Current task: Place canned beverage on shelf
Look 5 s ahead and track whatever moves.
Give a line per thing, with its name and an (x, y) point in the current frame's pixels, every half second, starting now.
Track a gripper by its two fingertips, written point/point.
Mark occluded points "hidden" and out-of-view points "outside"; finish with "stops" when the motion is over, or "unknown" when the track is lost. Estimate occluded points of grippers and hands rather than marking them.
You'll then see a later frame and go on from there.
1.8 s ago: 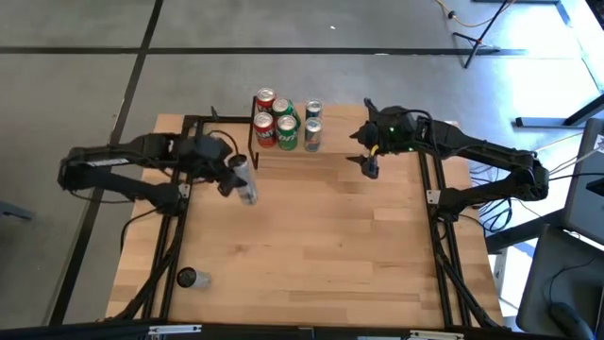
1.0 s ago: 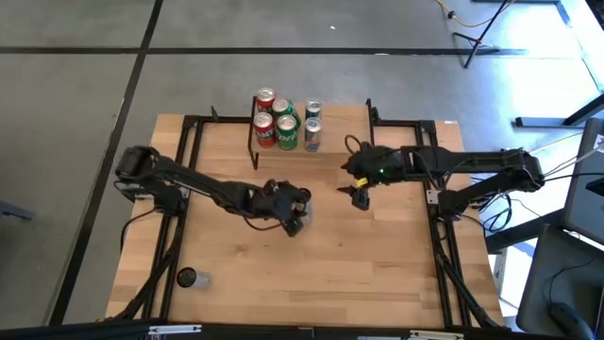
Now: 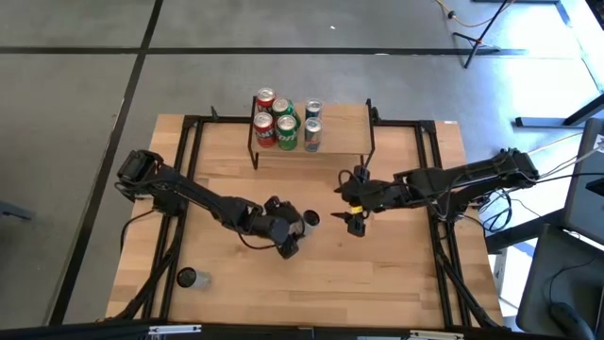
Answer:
tall white can with black lid: (304, 227) (309, 233) (315, 239) (318, 243) (321, 244) (323, 246) (323, 245) (323, 243) (319, 223) (314, 199) (309, 174)
robot's left gripper: (298, 220)/(304, 235) (296, 227)/(301, 242) (293, 238)/(296, 252) (300, 239)/(302, 253) (302, 236)/(304, 251) (311, 239)/(312, 254) (314, 234)/(316, 254) (312, 234)/(317, 252) (316, 237)/(318, 250) (314, 229)/(316, 243) (297, 184)/(302, 199)
robot's right gripper: (331, 212)/(335, 192) (330, 220)/(333, 200) (329, 237)/(330, 216) (330, 240)/(333, 219) (330, 237)/(333, 216) (330, 237)/(333, 216) (329, 236)/(333, 216) (329, 235)/(333, 215) (330, 237)/(333, 216) (338, 230)/(341, 209) (356, 205)/(359, 184)

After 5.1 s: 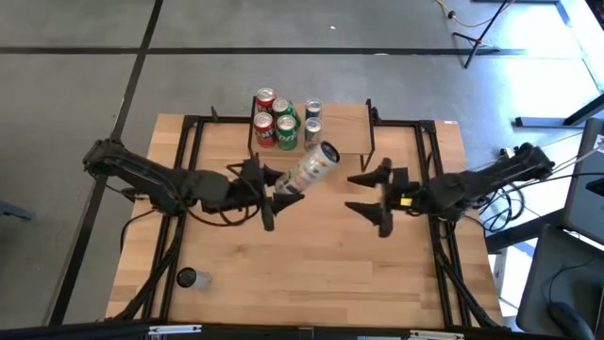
tall white can with black lid: (308, 169) (308, 168) (308, 166) (317, 159) (329, 151) (339, 142) (339, 133) (339, 124) (339, 117) stops
robot's left gripper: (297, 178)/(301, 193) (299, 175)/(302, 190) (299, 175)/(302, 190) (300, 170)/(304, 185) (300, 169)/(305, 188) (278, 171)/(284, 193) (277, 173)/(284, 193) (276, 168)/(285, 187) stops
robot's right gripper: (346, 201)/(349, 180) (323, 189)/(321, 165) (320, 176)/(316, 150) (306, 165)/(307, 140) (298, 158)/(300, 142) (332, 133)/(336, 118) (342, 115)/(345, 102) (330, 111)/(332, 99) (326, 116)/(327, 104) stops

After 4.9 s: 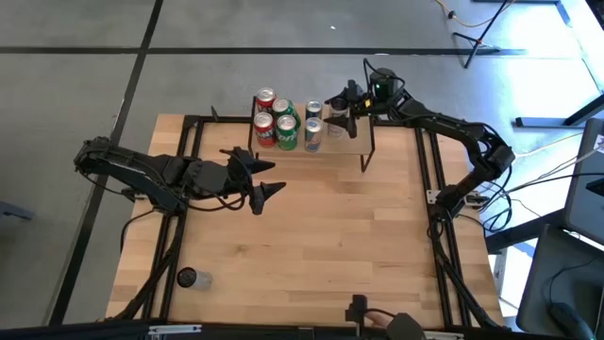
robot's left gripper: (276, 165)/(286, 183) (276, 165)/(286, 183) (280, 179)/(288, 194) (249, 210)/(252, 230) (195, 255)/(194, 276) (180, 267)/(181, 290) (173, 260)/(176, 283) (174, 260)/(177, 289) (182, 264)/(182, 294) (184, 266)/(186, 294) (195, 266)/(196, 292)
robot's right gripper: (324, 118)/(325, 103) (328, 105)/(329, 88) (327, 129)/(320, 113) (311, 195)/(305, 175) (295, 256)/(294, 234) (291, 269)/(292, 247) (290, 267)/(291, 246) (290, 266)/(291, 244) stops

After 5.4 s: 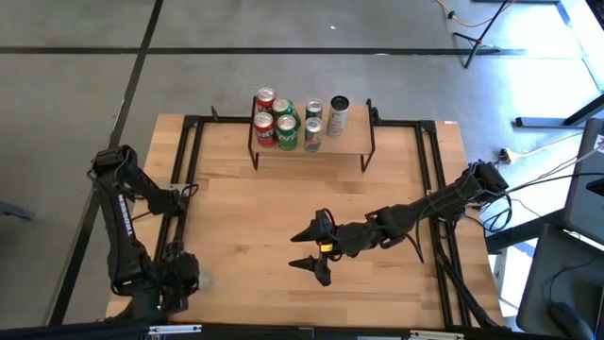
tall white can with black lid: (194, 279) (226, 278) (252, 261) (267, 250) (275, 246) (289, 227) (323, 168) (340, 134) stops
robot's left gripper: (197, 270)/(198, 286) (227, 267)/(225, 285) (254, 248)/(252, 266) (270, 240)/(267, 257) (277, 238)/(274, 258) (272, 210)/(270, 234) (255, 171)/(261, 195) (255, 166)/(265, 186) stops
robot's right gripper: (289, 261)/(291, 240) (283, 259)/(286, 236) (269, 271)/(270, 245) (266, 267)/(268, 243) (266, 260)/(267, 244) (283, 237)/(283, 221) (332, 156)/(335, 142) (334, 137)/(337, 125) (327, 137)/(330, 126) (326, 136)/(330, 123) (326, 137)/(332, 120)

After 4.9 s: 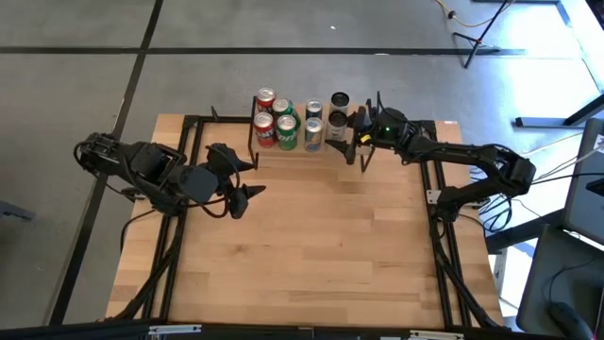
robot's left gripper: (255, 167)/(265, 186) (255, 167)/(265, 186) (255, 167)/(265, 186) (261, 170)/(266, 181) (261, 193)/(261, 194) (240, 190)/(240, 191) (250, 197)/(250, 198) (241, 195)/(241, 196) (236, 202)/(236, 203) (237, 198)/(237, 199) (238, 195)/(237, 196)
robot's right gripper: (325, 138)/(331, 121) (331, 129)/(339, 112) (339, 123)/(347, 105) (339, 132)/(340, 117) (332, 170)/(332, 169) (331, 179)/(331, 179) (332, 194)/(332, 194) (349, 194)/(349, 194) (367, 190)/(367, 190) (373, 188)/(373, 188) (378, 189)/(378, 189)

